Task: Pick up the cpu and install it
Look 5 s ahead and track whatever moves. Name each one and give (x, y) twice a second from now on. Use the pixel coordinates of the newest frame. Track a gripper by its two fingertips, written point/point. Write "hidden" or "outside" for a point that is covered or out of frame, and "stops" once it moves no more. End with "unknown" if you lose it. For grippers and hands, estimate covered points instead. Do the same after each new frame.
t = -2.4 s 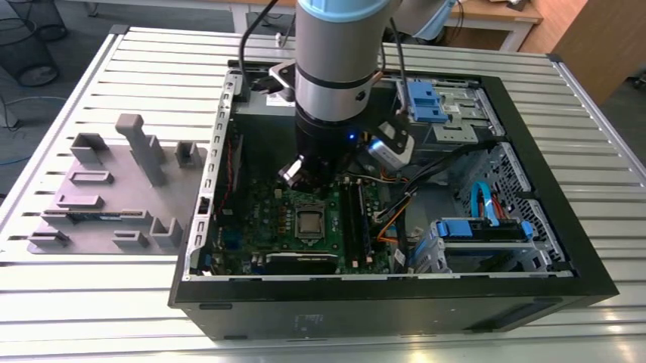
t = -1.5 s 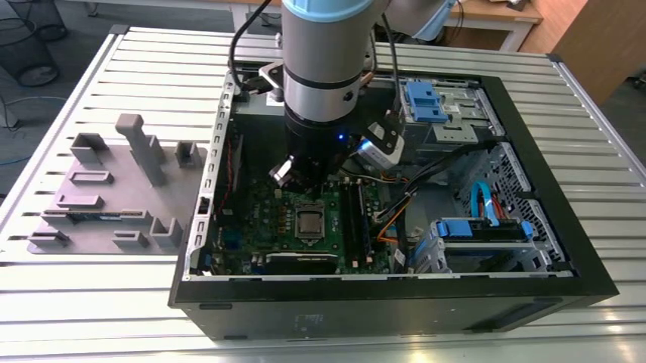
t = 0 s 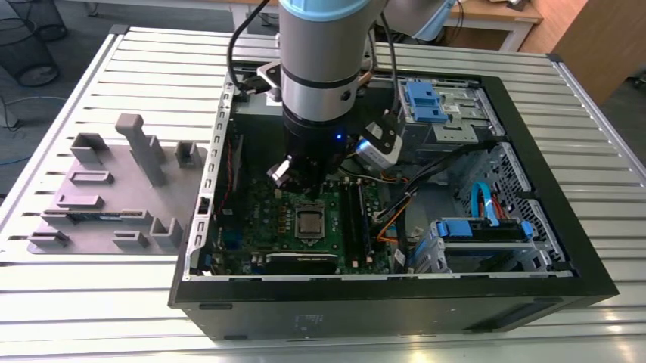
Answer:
gripper: (315, 203)/(315, 204) (316, 200)/(315, 200) (316, 198)/(315, 198) (316, 198)/(315, 198) (315, 196)/(315, 196) (316, 195)/(315, 195) (316, 193)/(315, 193) (317, 192)/(317, 192) (321, 192)/(320, 192) stops

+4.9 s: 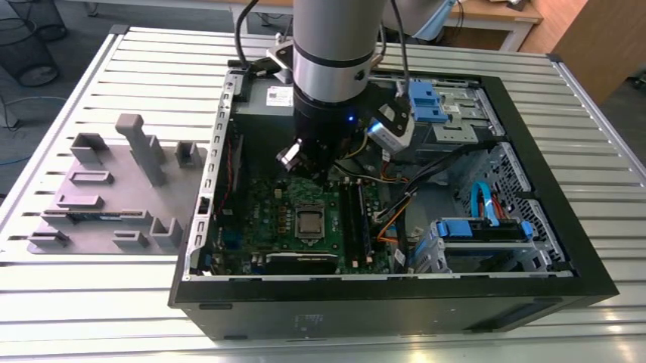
gripper: (322, 189)/(322, 189) (324, 187)/(324, 187) (327, 186)/(327, 186) (332, 185)/(331, 185) (336, 184)/(336, 184) (339, 183)/(338, 183) (339, 184)/(338, 184) (339, 185)/(339, 185) stops

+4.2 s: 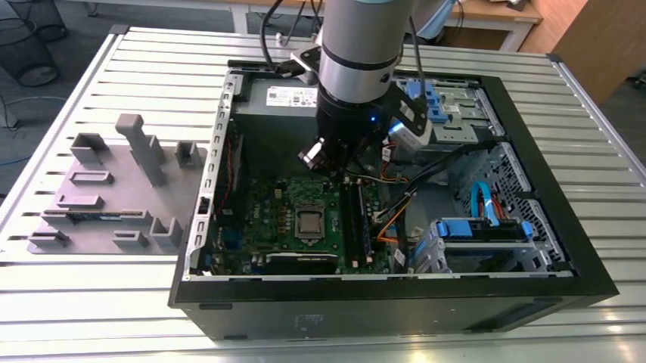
gripper: (339, 187)/(338, 187) (339, 188)/(338, 188) (338, 190)/(338, 190) (337, 190)/(337, 190) (336, 191)/(335, 191) (336, 192)/(335, 192) (336, 195)/(335, 195) (336, 198)/(335, 198) (335, 200)/(335, 200) stops

